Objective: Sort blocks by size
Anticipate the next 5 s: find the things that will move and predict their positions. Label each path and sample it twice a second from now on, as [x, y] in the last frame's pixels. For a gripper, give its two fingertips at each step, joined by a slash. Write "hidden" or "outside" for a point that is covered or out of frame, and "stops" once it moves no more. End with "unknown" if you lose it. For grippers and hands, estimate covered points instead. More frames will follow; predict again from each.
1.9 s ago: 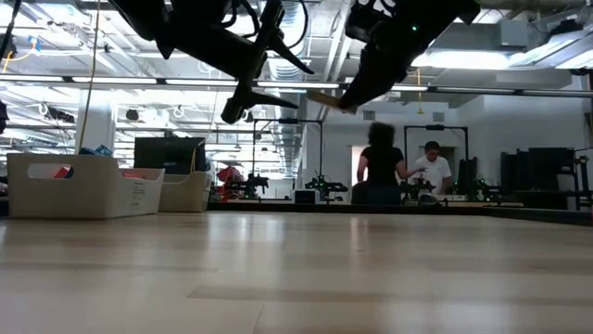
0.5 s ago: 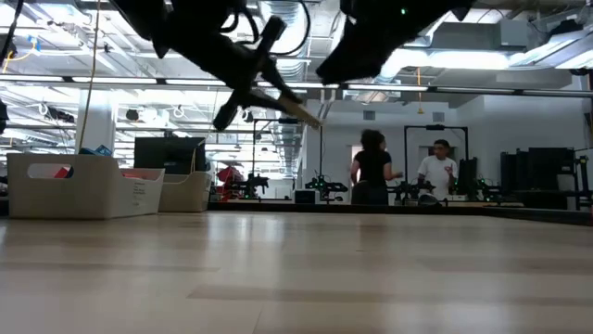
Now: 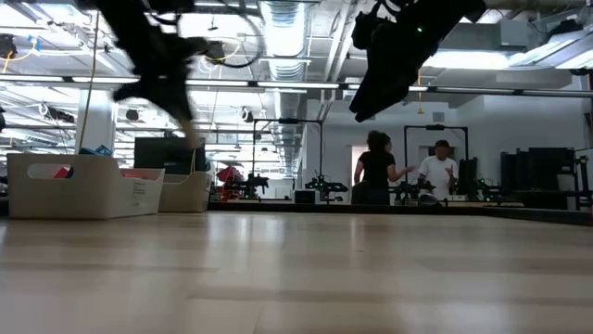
flat wooden block: [188, 130] [129, 169] [135, 173] stops
large red block: hidden hidden hidden hidden hidden [485, 218] [445, 216] [445, 216] [445, 216] [424, 181] [326, 80]
robot's left gripper: [191, 123]/[195, 120] [114, 130]/[128, 130] [170, 121]/[189, 114] [185, 131]/[202, 122] [185, 121]/[200, 114] [188, 120]/[201, 114] [188, 120]/[202, 113] [188, 121]/[203, 112] [182, 124]/[197, 115] [193, 115]/[202, 102] [276, 75]/[282, 54]
robot's right gripper: [352, 110]/[357, 120] [361, 112]/[364, 122] [504, 129]/[499, 148] outside outside outside [561, 192]/[565, 204] [440, 175]/[423, 180] [471, 229]/[440, 226] [438, 197]/[429, 198] [326, 87]/[325, 95]

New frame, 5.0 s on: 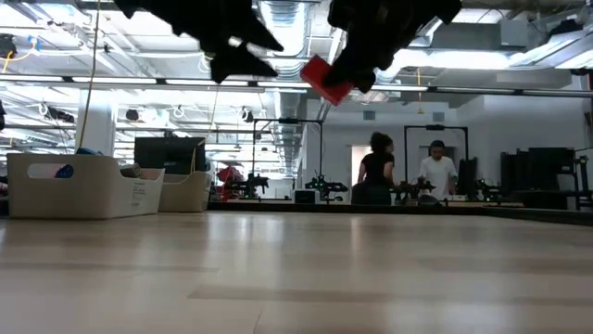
large red block: [326, 80] [319, 69] [305, 72] [281, 99] [186, 118] [140, 133] [142, 164] [151, 170] stops
robot's left gripper: [276, 75]/[282, 54] [307, 64]/[316, 44] [317, 59]/[324, 42] [308, 73]/[312, 66] [174, 122]/[179, 121] [150, 134]/[157, 135] [149, 161]/[158, 162] [162, 130]/[180, 129] [176, 117]/[194, 112] stops
robot's right gripper: [326, 87]/[325, 95] [318, 74]/[317, 83] [311, 61]/[310, 71] [308, 55]/[309, 77] [351, 91]/[350, 114] [338, 80]/[338, 104] [346, 80]/[345, 106] [401, 100]/[395, 122] outside/[567, 180] outside outside

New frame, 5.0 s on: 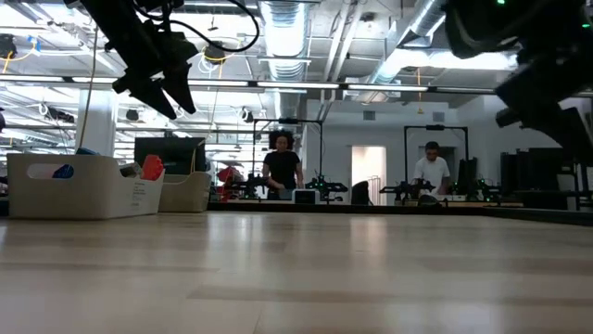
small dark red block: hidden hidden hidden [581, 210] [402, 109] [340, 67] [315, 45] [290, 22] [224, 63] [158, 104] [121, 160]
robot's left gripper: [177, 117]/[193, 112] [176, 117]/[190, 114] [165, 122]/[177, 122] [159, 114]/[173, 111] [190, 107]/[200, 95] [259, 80]/[265, 60] [300, 69]/[310, 44] [318, 39]/[327, 15] [309, 55]/[314, 43] [156, 115]/[164, 114] [103, 153]/[120, 155]
robot's right gripper: outside outside outside outside [388, 114]/[384, 122] [307, 8]/[307, 28] outside/[293, 16] outside/[292, 17] outside/[300, 37] [336, 22]/[343, 55] [327, 16]/[333, 51]

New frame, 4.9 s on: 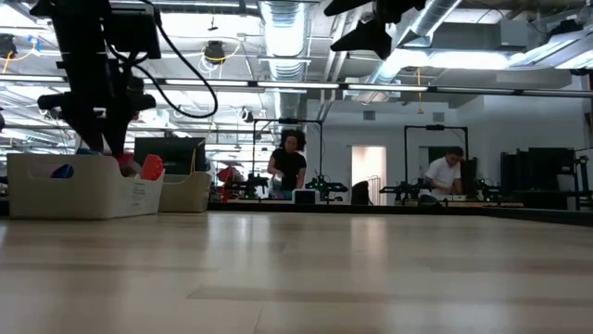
robot's left gripper: [105, 152]/[120, 154] [133, 119]/[150, 115] [155, 107]/[162, 93] [166, 112]/[167, 104] [148, 94]/[148, 94] [142, 103]/[142, 103] [124, 137]/[124, 137] [115, 150]/[115, 150] stops
robot's right gripper: [326, 16]/[333, 51] [351, 13]/[355, 49] [411, 37]/[412, 76] [438, 57]/[433, 97] [458, 58]/[454, 93] [456, 111]/[462, 141] stops

